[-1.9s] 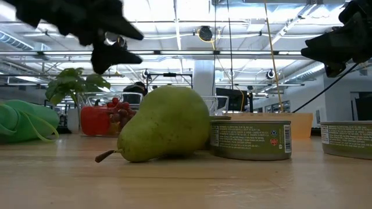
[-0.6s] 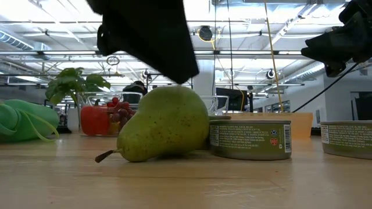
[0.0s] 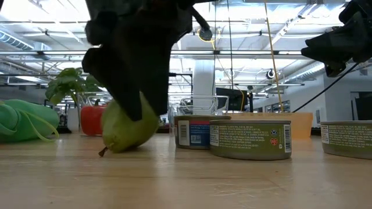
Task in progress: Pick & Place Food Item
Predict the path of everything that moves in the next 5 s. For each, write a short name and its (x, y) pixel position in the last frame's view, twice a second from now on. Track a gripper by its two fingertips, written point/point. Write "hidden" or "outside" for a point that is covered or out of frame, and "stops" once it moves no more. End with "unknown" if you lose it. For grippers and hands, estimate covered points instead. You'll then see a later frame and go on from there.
green pear: (130, 123) (136, 122) (146, 122) (164, 124) (167, 122) (167, 123) (167, 123) (167, 123) (167, 119) (164, 91) (150, 46)
blue-labelled tin can: (203, 132) (203, 132) (207, 132) (218, 132) stops
robot's left gripper: (138, 119)/(160, 111) (95, 106)/(122, 105) (118, 121)/(144, 119) (139, 126)/(163, 123) (148, 112)/(178, 109) (155, 103)/(182, 103) (150, 121)/(176, 126) (149, 133)/(172, 140) (153, 135)/(166, 139) (150, 105)/(162, 106) (141, 52)/(151, 49)

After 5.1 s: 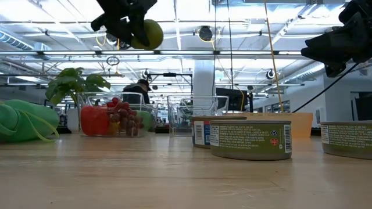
green pear: (146, 35) (145, 62) (144, 88) (144, 105) (144, 106) (144, 108) stops
robot's left gripper: (139, 48)/(148, 46) (138, 73)/(146, 73) (136, 107)/(144, 108) (134, 109)/(143, 110) (132, 109)/(144, 111) (133, 83)/(148, 80) (120, 43)/(130, 34) (101, 31)/(107, 17) (87, 33)/(84, 14) (92, 47)/(86, 29) (95, 62)/(88, 48)

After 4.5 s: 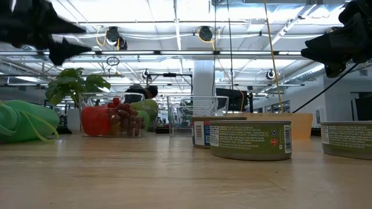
robot's left gripper: (92, 47)/(86, 29) (95, 62)/(88, 48) stops
robot's right gripper: (306, 51)/(302, 57) (306, 47)/(302, 53) (305, 33)/(301, 41) outside (323, 35)/(303, 56) (336, 123)/(321, 120) (325, 124)/(313, 117) (316, 133)/(311, 124) (312, 137)/(308, 128) (264, 105)/(260, 105) (227, 95)/(233, 103)

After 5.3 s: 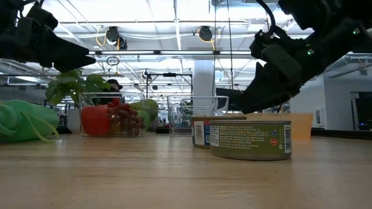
blue-labelled tin can: (219, 132) (219, 132) (219, 132) (224, 132) (238, 132) (247, 132) (262, 132) (280, 132) (282, 128) (283, 125) (284, 122)
robot's right gripper: (229, 103)/(236, 108) (229, 96)/(235, 103) (227, 77)/(233, 82) (228, 120)/(236, 118) (251, 121)/(259, 115) (268, 137)/(277, 130) (282, 138)/(291, 133) (302, 128)/(307, 126) (322, 136)/(326, 129) (326, 141)/(331, 131) (328, 135)/(332, 127)

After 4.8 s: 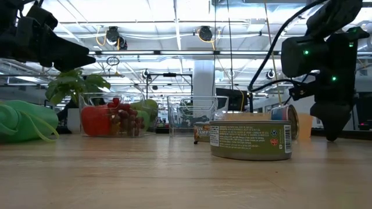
robot's right gripper: (327, 140)/(331, 131) (319, 119)/(323, 115) (294, 101)/(291, 97) (291, 115)/(284, 105) (280, 111)/(274, 105) (266, 88)/(267, 86) (275, 91)/(292, 93) (267, 105)/(288, 110) (272, 109)/(291, 114) (278, 105)/(297, 111) (274, 103)/(291, 106)

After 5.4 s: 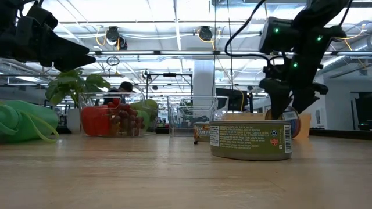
blue-labelled tin can: (283, 122) (274, 122) (262, 105) (239, 62) (216, 51) (198, 42) (195, 40) (194, 38) (194, 36) (189, 51) (178, 92)
robot's left gripper: (96, 59)/(88, 49) (96, 59)/(88, 49) (96, 59)/(88, 49) (96, 52)/(89, 40) (96, 44)/(92, 24) (117, 38)/(114, 21) (164, 26)/(160, 11) (189, 41)/(187, 27) (192, 35)/(190, 26) (182, 41)/(185, 39) (179, 85)/(182, 91)
robot's right gripper: (269, 117)/(286, 116) (264, 118)/(278, 117) (252, 102)/(260, 106) (243, 46)/(245, 54) (227, 52)/(229, 56) (202, 36)/(201, 44) (200, 35)/(198, 41) (200, 34)/(198, 41) (200, 34)/(198, 40) (214, 38)/(211, 50) (222, 35)/(219, 46)

